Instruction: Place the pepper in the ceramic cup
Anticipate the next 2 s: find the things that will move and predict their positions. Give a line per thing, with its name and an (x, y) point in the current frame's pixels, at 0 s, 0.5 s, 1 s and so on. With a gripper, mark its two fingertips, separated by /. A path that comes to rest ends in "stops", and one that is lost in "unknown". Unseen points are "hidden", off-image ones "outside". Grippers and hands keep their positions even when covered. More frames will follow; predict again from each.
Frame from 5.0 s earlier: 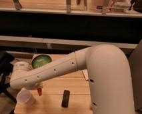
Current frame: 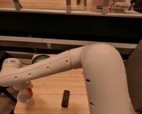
red pepper: (30, 91) (28, 91) (25, 93) (25, 97) (25, 98)
robot's right gripper: (29, 89)/(27, 91) (29, 89)/(27, 90) (30, 89)/(17, 97) (32, 91)/(13, 104) (33, 91)/(13, 104)

